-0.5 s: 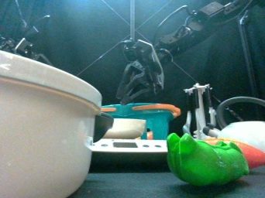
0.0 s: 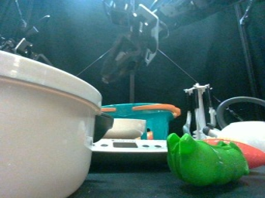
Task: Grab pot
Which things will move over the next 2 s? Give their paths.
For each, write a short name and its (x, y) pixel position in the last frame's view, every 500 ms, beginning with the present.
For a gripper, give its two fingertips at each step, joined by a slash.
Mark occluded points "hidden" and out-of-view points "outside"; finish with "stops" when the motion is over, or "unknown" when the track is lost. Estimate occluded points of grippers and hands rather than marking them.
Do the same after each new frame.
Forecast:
white pot with dark handle: (45, 123) (45, 123) (45, 123) (45, 123) (26, 120)
right gripper: (102, 77)/(106, 83) (41, 74)/(56, 83) (17, 79)/(37, 87) (2, 81)/(23, 91) (0, 83)/(19, 93)

